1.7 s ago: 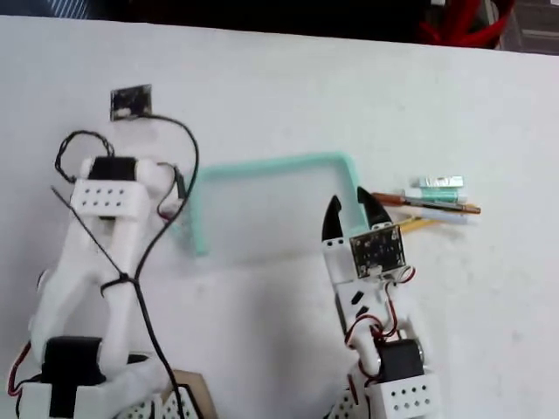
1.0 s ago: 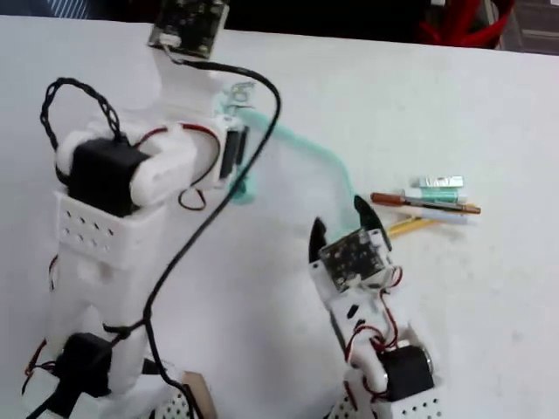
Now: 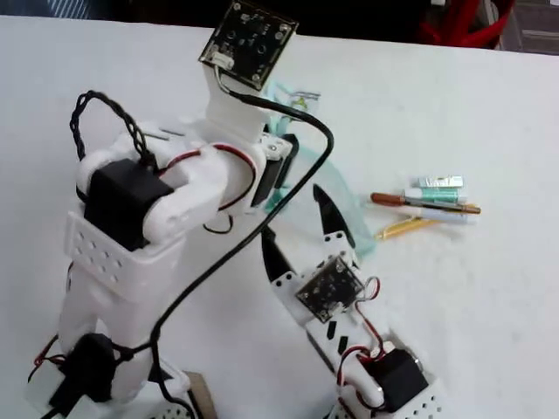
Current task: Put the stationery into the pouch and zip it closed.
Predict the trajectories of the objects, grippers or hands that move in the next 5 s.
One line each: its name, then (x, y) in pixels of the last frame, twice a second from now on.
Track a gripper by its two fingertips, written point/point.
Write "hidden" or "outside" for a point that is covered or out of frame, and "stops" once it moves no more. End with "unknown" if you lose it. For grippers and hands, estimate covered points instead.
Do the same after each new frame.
clear pouch with mint zipper: (317, 198) (317, 196) (317, 195) (317, 189) (316, 184) (315, 182) (313, 182) (313, 182) (311, 183) (309, 185) (307, 187)
left gripper: (282, 130)/(290, 134) (285, 124)/(293, 127) (288, 118)/(296, 121) (283, 96)/(290, 99) (271, 67)/(278, 70) (259, 46)/(266, 48) (256, 39)/(263, 41) (256, 33)/(263, 35) (237, 30)/(268, 38) (214, 27)/(274, 42) (190, 24)/(280, 47)
right gripper: (265, 225)/(314, 183) (273, 219)/(313, 188) (282, 212)/(311, 193) (286, 209)/(311, 195) (286, 210)/(311, 195) (284, 211)/(309, 197) (281, 214)/(305, 199) (280, 215)/(304, 200) (279, 216)/(302, 201) stops

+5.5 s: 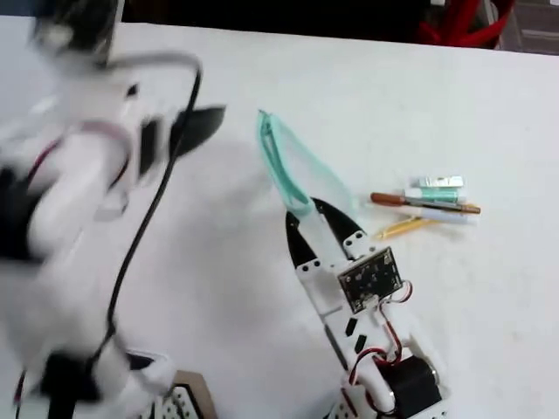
clear pouch with mint zipper: (312, 183) (311, 183) (309, 182) (301, 184) (287, 192) (263, 207) (248, 204) (235, 197) (223, 191) (251, 189) (235, 192)
left gripper: (135, 85)/(225, 107) (121, 154)/(208, 172) (151, 184)/(221, 188) (169, 192)/(238, 203) (179, 206)/(249, 230) (216, 215)/(277, 262) (218, 213)/(276, 262) (211, 208)/(268, 255) (204, 203)/(260, 248) (201, 203)/(263, 241) (218, 215)/(271, 261)
right gripper: (287, 210)/(311, 197) (287, 205)/(310, 191) (285, 199)/(308, 185) (277, 180)/(302, 169) (269, 133)/(297, 132) (236, 150)/(264, 146) (222, 166)/(252, 159) (213, 184)/(245, 172) (204, 201)/(237, 185) (238, 190)/(269, 179) (220, 198)/(249, 185)

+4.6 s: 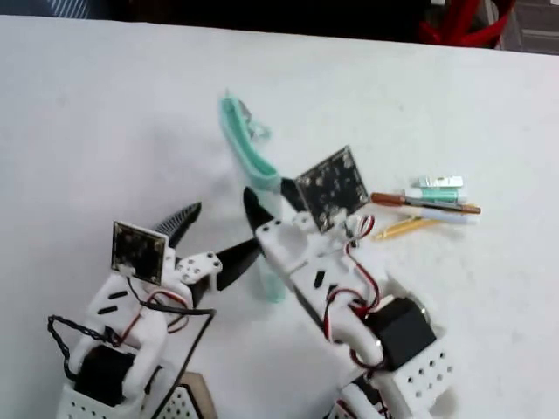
clear pouch with mint zipper: (259, 189) (230, 193) (223, 191) (213, 184) (208, 177) (201, 168) (194, 158) (211, 162) (216, 166) (218, 169) (213, 177)
left gripper: (201, 203)/(264, 239) (223, 218)/(273, 266) (210, 208)/(258, 247) (202, 199)/(251, 234) (199, 192)/(247, 226) (191, 189)/(240, 220) (178, 187)/(232, 216) (192, 190)/(246, 222) (202, 200)/(255, 237) (212, 212)/(262, 254) (199, 208)/(253, 246)
right gripper: (246, 186)/(278, 177) (214, 201)/(242, 187) (202, 212)/(228, 196) (204, 209)/(230, 193) (211, 206)/(238, 191) (211, 208)/(239, 192) (211, 209)/(241, 195) (219, 209)/(248, 196) (221, 207)/(251, 196) (222, 205)/(252, 195) (212, 224)/(241, 211)

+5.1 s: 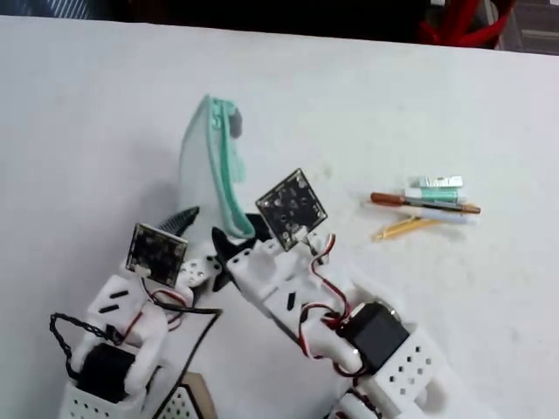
clear pouch with mint zipper: (214, 178) (232, 179) (311, 195) (390, 210) (390, 210) (390, 211) (390, 212) (380, 214) (357, 235) (311, 251) (276, 258)
left gripper: (199, 207)/(253, 245) (217, 200)/(253, 234) (219, 199)/(251, 222) (222, 197)/(248, 209) (217, 198)/(243, 210) (218, 201)/(243, 214) (218, 201)/(243, 214) (218, 201)/(243, 214) (218, 201)/(243, 214) (221, 208)/(252, 228) (242, 236)/(275, 274)
right gripper: (213, 227)/(242, 213) (221, 236)/(245, 219) (326, 196)/(347, 189) (431, 156)/(450, 159) (474, 170)/(502, 168) (474, 185)/(498, 192) (452, 195)/(478, 204) (445, 206)/(465, 211) (434, 230)/(448, 234) (387, 241)/(401, 244) (335, 230)/(357, 228)

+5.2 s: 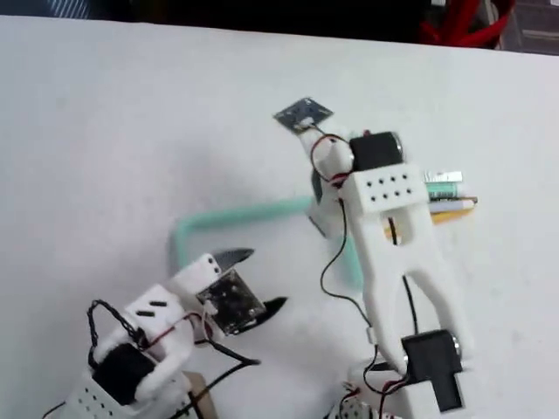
clear pouch with mint zipper: (269, 260) (270, 259) (247, 263) (209, 257) (176, 246) (173, 247) (173, 246) (174, 243) (169, 233) (196, 217) (263, 188)
left gripper: (254, 251)/(287, 298) (219, 248)/(248, 284) (187, 249)/(214, 278) (157, 246)/(183, 269) (100, 240)/(137, 259) (89, 238)/(124, 254) (87, 239)/(122, 254) (91, 238)/(131, 255) (108, 231)/(174, 257) (146, 229)/(220, 265) (148, 226)/(230, 259)
right gripper: (318, 223)/(345, 218) (382, 250)/(405, 242) (348, 260)/(366, 245) (286, 278)/(306, 247) (252, 280)/(278, 242) (259, 280)/(284, 241) (273, 264)/(298, 226) (265, 251)/(284, 219) (256, 229)/(273, 201) (248, 190)/(261, 171) (234, 109)/(250, 101)

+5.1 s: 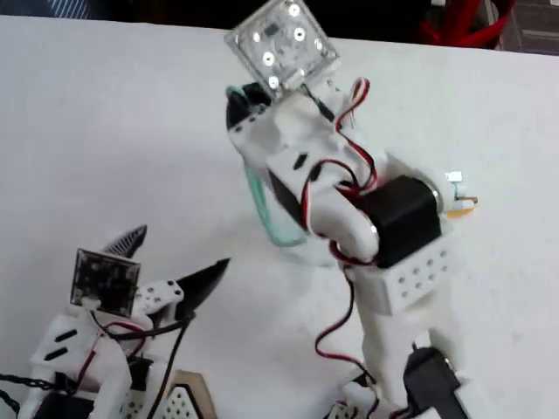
clear pouch with mint zipper: (278, 182) (203, 142) (207, 157) (208, 163) (209, 167) (213, 170) (212, 175) (214, 183) (212, 182) (224, 183) (231, 173)
left gripper: (146, 225)/(231, 258) (143, 209)/(231, 234) (123, 199)/(212, 216) (109, 185)/(196, 200) (130, 169)/(203, 188) (172, 177)/(204, 182) (178, 185)/(207, 183) (182, 188)/(211, 188) (179, 188)/(208, 188) (194, 187)/(221, 190) (201, 175)/(226, 178)
right gripper: (231, 91)/(248, 85) (206, 68)/(223, 65) (211, 83)/(226, 78) (208, 94)/(223, 88) (201, 104)/(216, 96) (199, 106)/(223, 95) (248, 110)/(288, 96) (418, 118)/(459, 118) (458, 158)/(495, 165) (457, 179)/(489, 186) (448, 184)/(478, 191)

